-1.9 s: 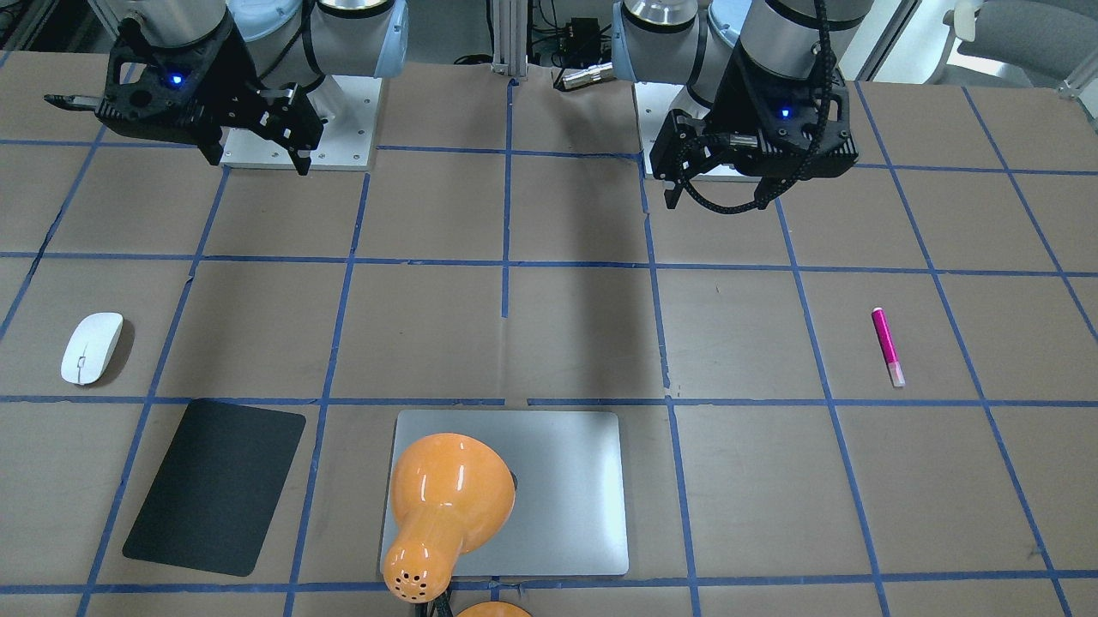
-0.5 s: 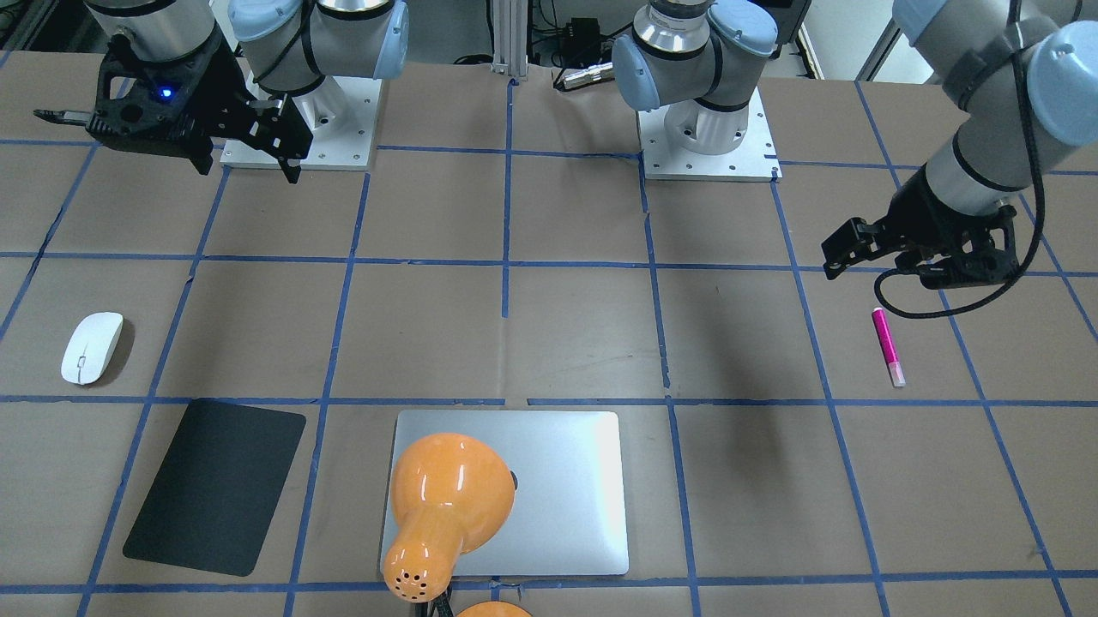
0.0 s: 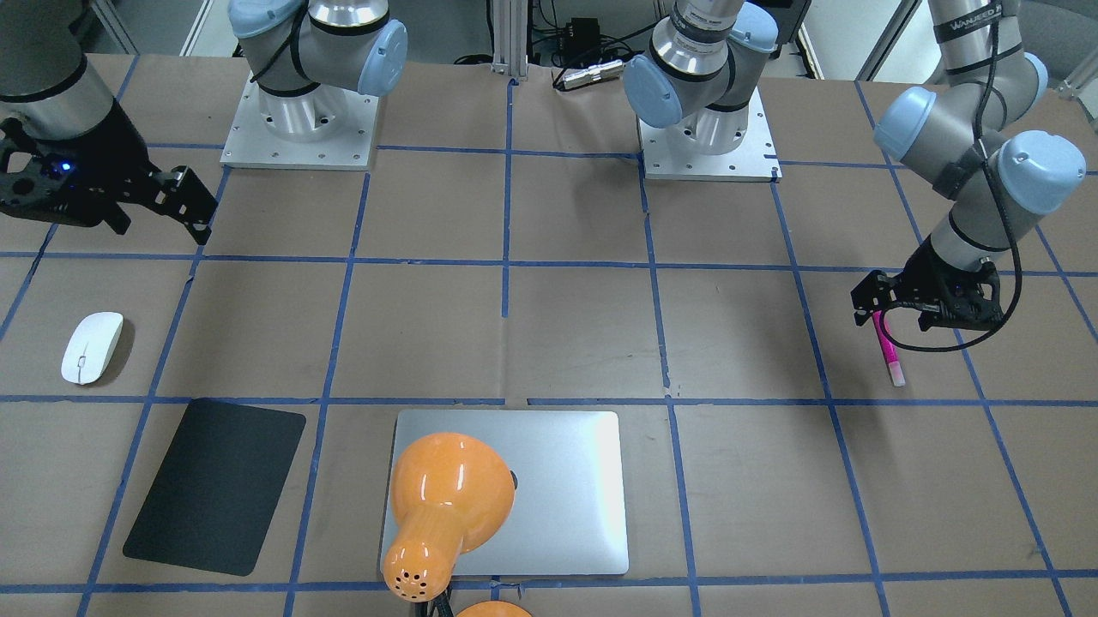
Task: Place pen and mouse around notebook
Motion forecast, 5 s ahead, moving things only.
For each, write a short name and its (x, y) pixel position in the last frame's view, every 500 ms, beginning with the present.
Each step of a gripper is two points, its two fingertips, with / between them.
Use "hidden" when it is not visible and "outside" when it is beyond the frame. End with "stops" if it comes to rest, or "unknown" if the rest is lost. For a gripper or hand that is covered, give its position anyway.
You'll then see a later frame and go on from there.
pink pen: (887, 346) (883, 345) (878, 344) (858, 339) (793, 328) (693, 320) (622, 322) (571, 329) (519, 337) stops
robot's left gripper: (916, 326)/(857, 321) (907, 346)/(856, 343) (890, 351)/(867, 350) (864, 344)/(854, 345) (796, 328)/(788, 332) (693, 320)/(686, 326) (610, 311)/(605, 319) (536, 319)/(534, 329) (514, 333)/(512, 343) (514, 334)/(509, 357) (532, 314)/(508, 363)
robot's right gripper: (204, 239)/(130, 230) (138, 271)/(70, 263) (118, 295)/(50, 290) (123, 304)/(57, 303) (99, 330)/(32, 333) (104, 351)/(40, 354) (113, 356)/(51, 359) (116, 353)/(56, 354) (125, 350)/(67, 348) (117, 353)/(72, 351) (108, 353)/(70, 351)

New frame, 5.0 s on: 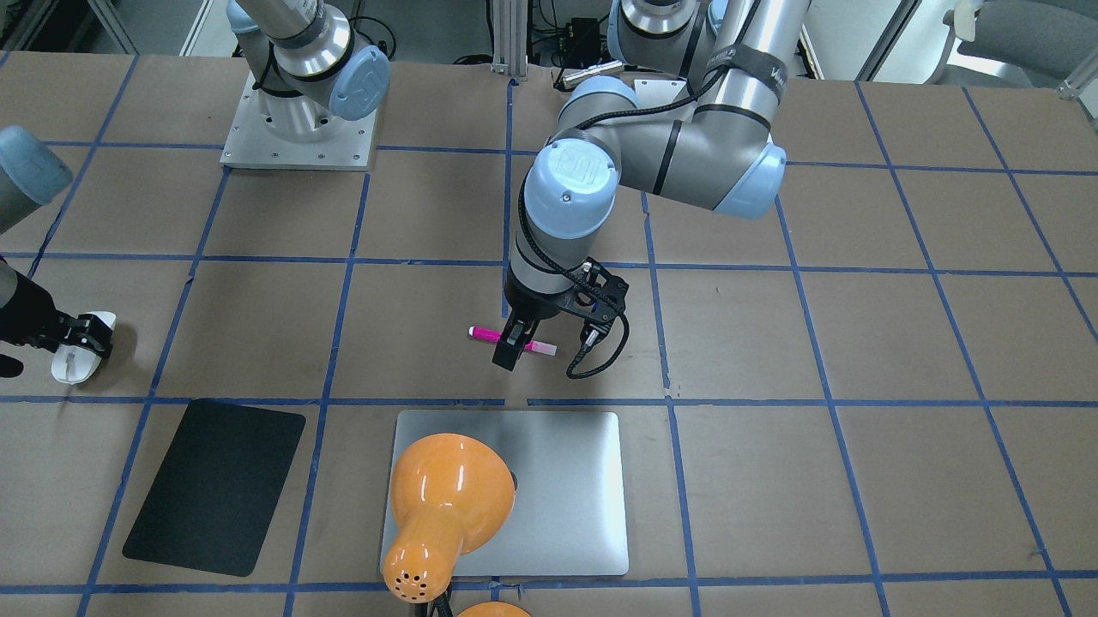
white computer mouse: (84, 346) (89, 380) (116, 422) (167, 465) (187, 472) (206, 479) (213, 485) stops
robot's left gripper: (532, 314)/(508, 362) (613, 249)/(554, 281) (711, 233)/(632, 231) (727, 234)/(645, 227) (729, 236)/(647, 230) (730, 236)/(647, 230) (730, 236)/(648, 230) (731, 237)/(648, 231) (733, 239)/(649, 233) (737, 241)/(653, 235) (752, 243)/(668, 240)
robot's right gripper: (108, 353)/(69, 351) (98, 373)/(54, 373) (143, 430)/(98, 426) (203, 477)/(159, 471) (224, 485)/(183, 477) (233, 486)/(193, 477) (233, 492)/(170, 480) (238, 406)/(164, 393) (259, 228)/(179, 215) (283, 182)/(204, 169) (288, 181)/(212, 165)

